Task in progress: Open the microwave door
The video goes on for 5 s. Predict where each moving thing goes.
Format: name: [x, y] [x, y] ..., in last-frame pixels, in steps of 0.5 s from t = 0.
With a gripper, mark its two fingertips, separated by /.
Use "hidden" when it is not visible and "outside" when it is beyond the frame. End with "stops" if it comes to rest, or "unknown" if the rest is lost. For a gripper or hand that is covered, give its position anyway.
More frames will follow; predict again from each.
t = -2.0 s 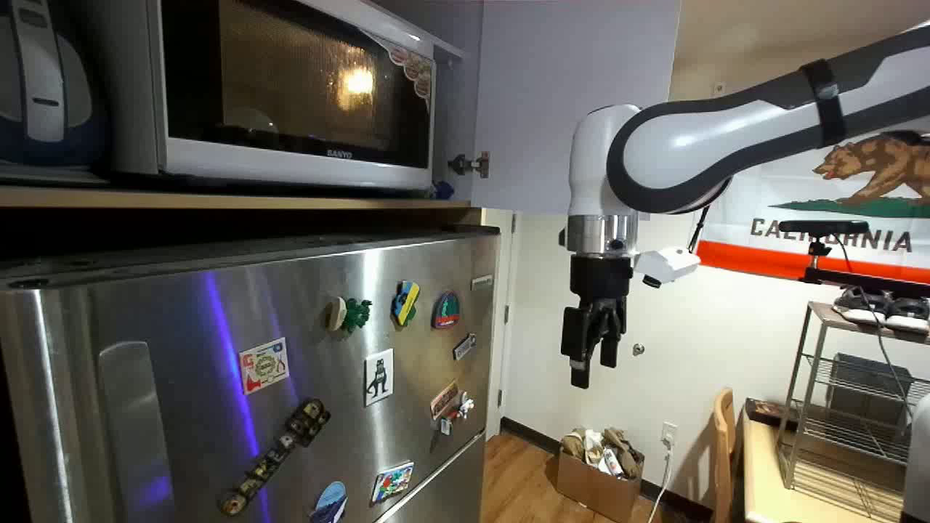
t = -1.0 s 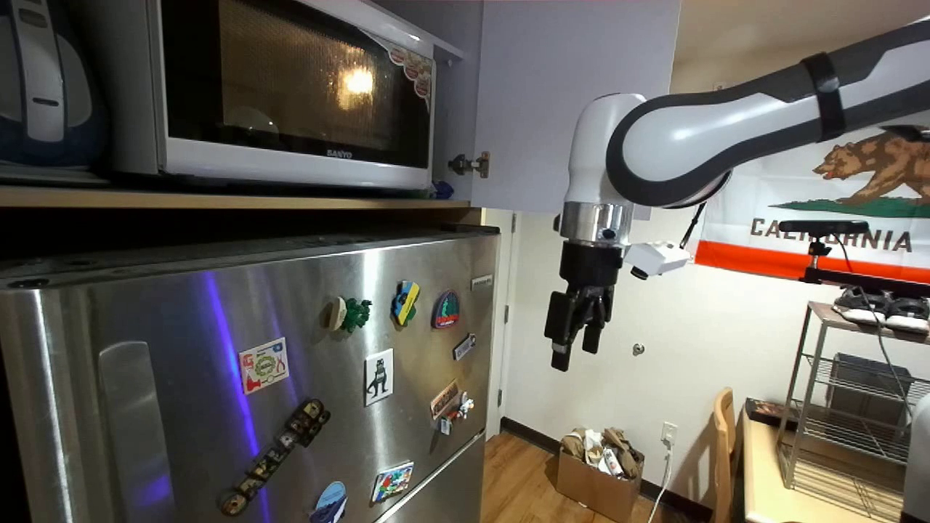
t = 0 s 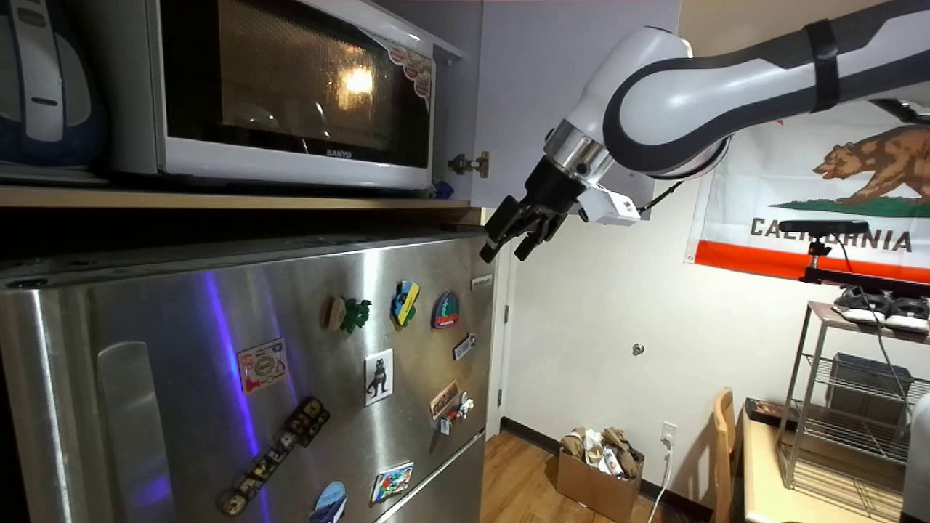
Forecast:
gripper: [517, 255]/[486, 258] [509, 264]/[478, 265] [494, 236]/[465, 230] [490, 210]/[462, 207] [486, 206]/[458, 200] [473, 189]/[445, 177] [473, 170]/[447, 157] [471, 162]/[447, 149] [464, 166]/[441, 153] [458, 166]/[436, 154] [456, 159]/[433, 147]

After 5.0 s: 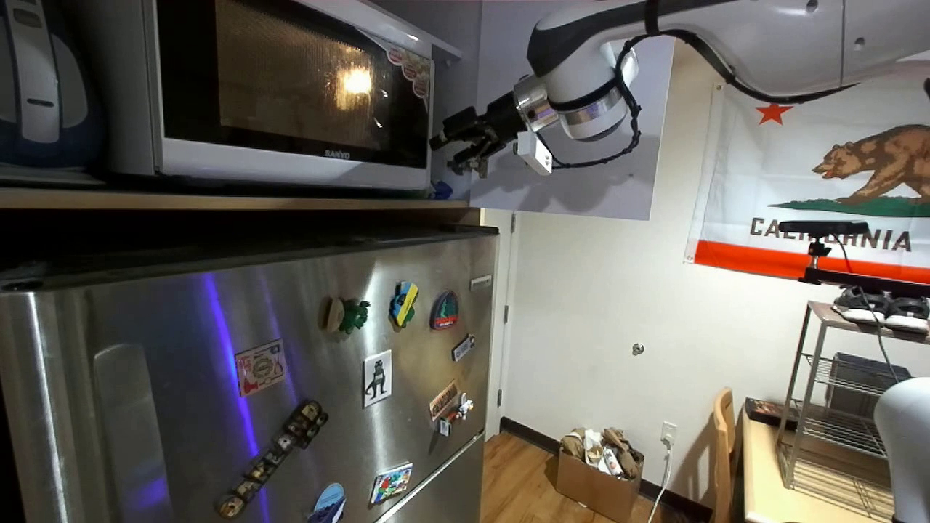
gripper: [456, 159]/[433, 147] [435, 153]/[412, 141] [427, 145]/[404, 131] [421, 144]/[403, 133] [412, 142]/[407, 139] [415, 139]/[413, 138] [424, 137]/[423, 136] [432, 136]/[426, 131] [444, 134]/[426, 119] [440, 132]/[419, 116] [421, 128]/[400, 111]

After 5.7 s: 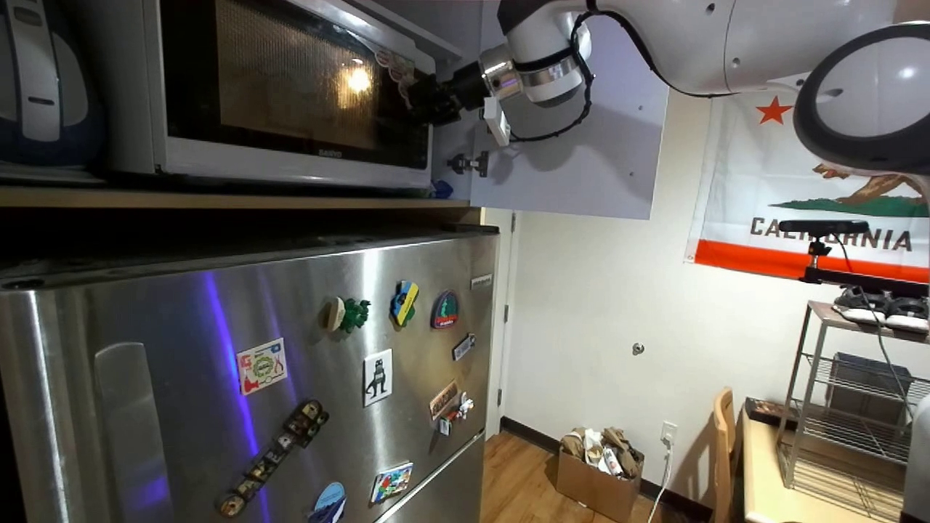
microwave door: [295, 90] [296, 90] [297, 89] [299, 88] [301, 87] [303, 85] [306, 83] [308, 81] [311, 79] stops
gripper: [408, 125]/[397, 116] [410, 124]/[410, 124] [419, 120]/[418, 119] [429, 118]/[428, 117] [436, 117]/[435, 116] [448, 114]/[447, 113] [459, 112]/[458, 111] [469, 110]/[468, 109] [476, 108]/[475, 107] [483, 114]/[482, 114] [487, 126]/[487, 126]

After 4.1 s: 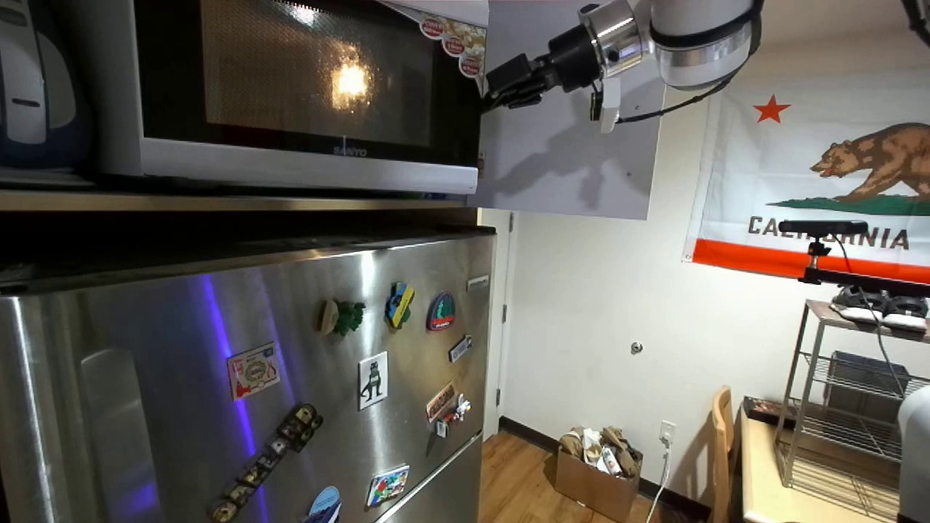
gripper: [477, 108]/[476, 107] [484, 115]/[483, 114] [487, 130]/[487, 130] [484, 143]/[483, 143] [484, 145]/[482, 145] [485, 148]/[481, 146] [489, 143]/[485, 139] [500, 127]/[496, 121] [523, 112]/[519, 105] [531, 109]/[526, 102] [530, 100]/[522, 91]

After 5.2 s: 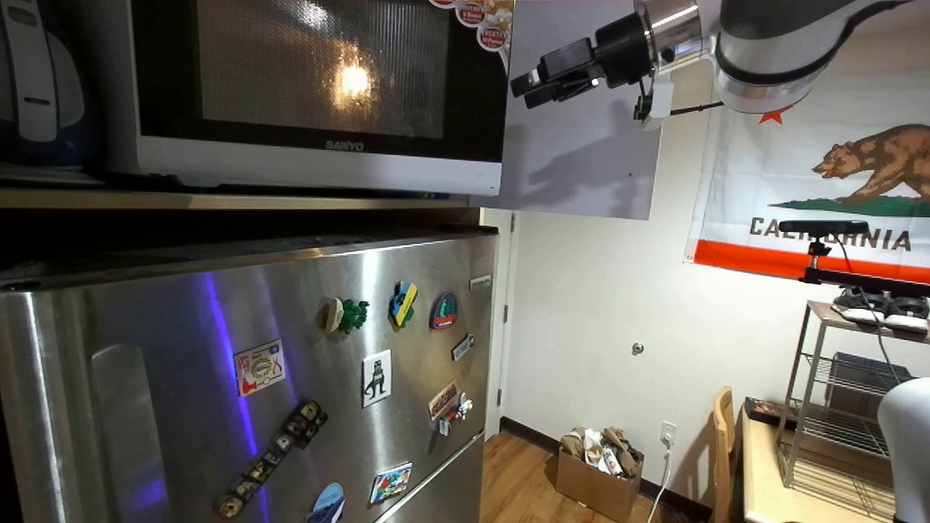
gripper: [525, 100]/[512, 90] [504, 123]/[486, 114] [486, 131]/[479, 128] [483, 127]/[482, 127] [471, 134]/[471, 134] [469, 138]/[469, 138] [476, 132]/[475, 132] [480, 141]/[479, 141] [486, 148]/[486, 148] [498, 140]/[497, 140] [523, 148]/[522, 148]

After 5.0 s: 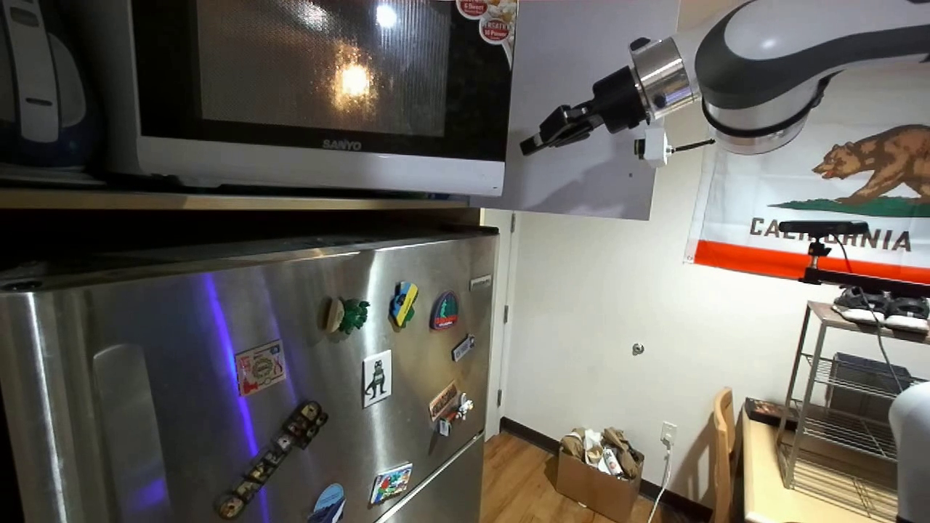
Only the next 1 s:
gripper: [523, 148]/[522, 148] [536, 175]/[536, 175] [539, 207]/[539, 207]

